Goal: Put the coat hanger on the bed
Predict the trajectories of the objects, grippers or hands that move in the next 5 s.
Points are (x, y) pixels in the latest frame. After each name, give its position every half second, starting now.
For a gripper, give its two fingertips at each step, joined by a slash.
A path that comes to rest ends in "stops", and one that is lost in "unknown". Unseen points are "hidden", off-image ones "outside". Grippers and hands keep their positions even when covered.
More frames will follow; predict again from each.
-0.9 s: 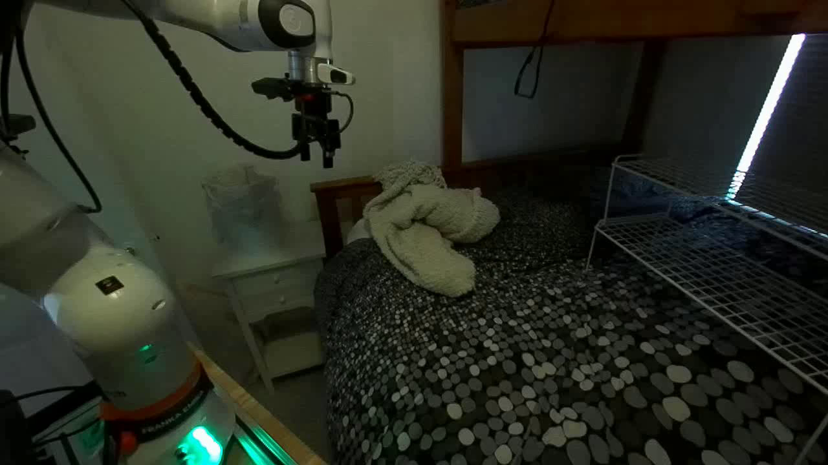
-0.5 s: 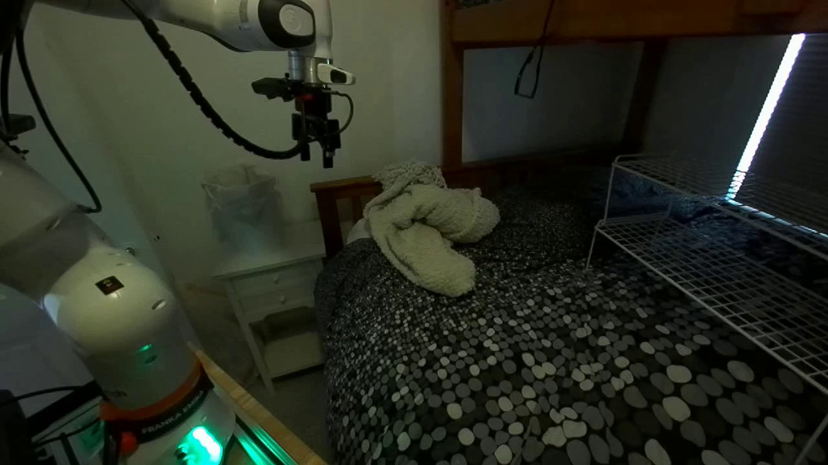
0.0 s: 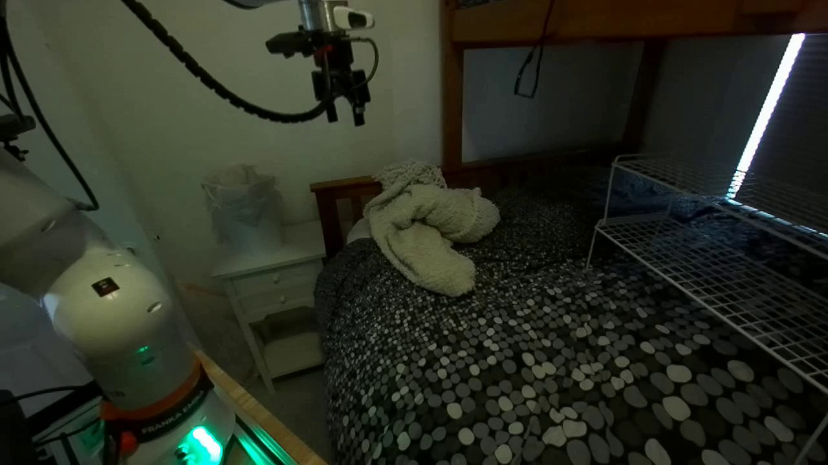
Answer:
black coat hanger: (541, 28) (541, 28) (541, 28) (541, 28) (541, 28) (541, 28) (541, 28) (541, 28) (541, 28) (535, 26) (516, 32)
gripper: (361, 125)/(336, 122) (398, 40)/(361, 49) (411, 33)/(373, 43) (428, 17)/(388, 28) (488, 3)/(436, 9) (532, 53)/(480, 51) (531, 48)/(478, 47) (539, 80)/(489, 75) (525, 93)/(500, 89) (513, 90)/(509, 89) (504, 58)/(500, 58)

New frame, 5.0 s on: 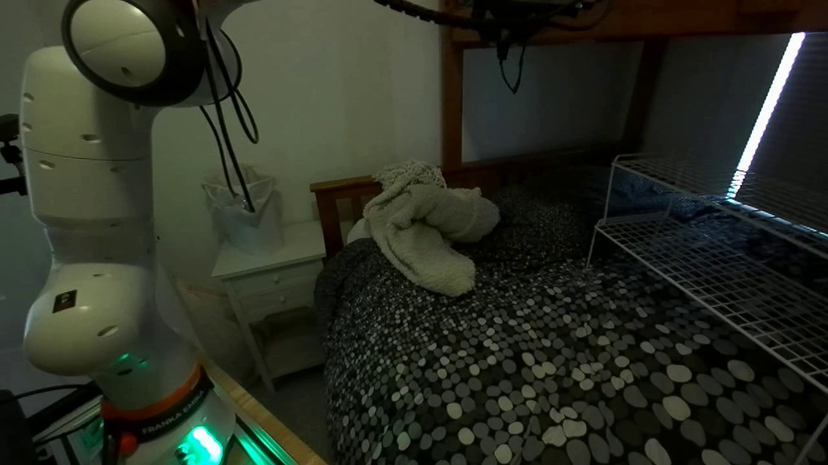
black coat hanger: (516, 32) (483, 84) (488, 150) (524, 201) (534, 216) (543, 254) (545, 299) (529, 316) (493, 322) stops
gripper: (504, 58)/(500, 58) (489, 34)/(485, 34) (499, 66)/(495, 66) (540, 99)/(535, 99) (551, 106)/(546, 106) (556, 170)/(551, 170) (542, 239)/(538, 239) (524, 247)/(509, 247) (522, 245)/(484, 245) (497, 192)/(456, 185) (496, 155)/(451, 149)

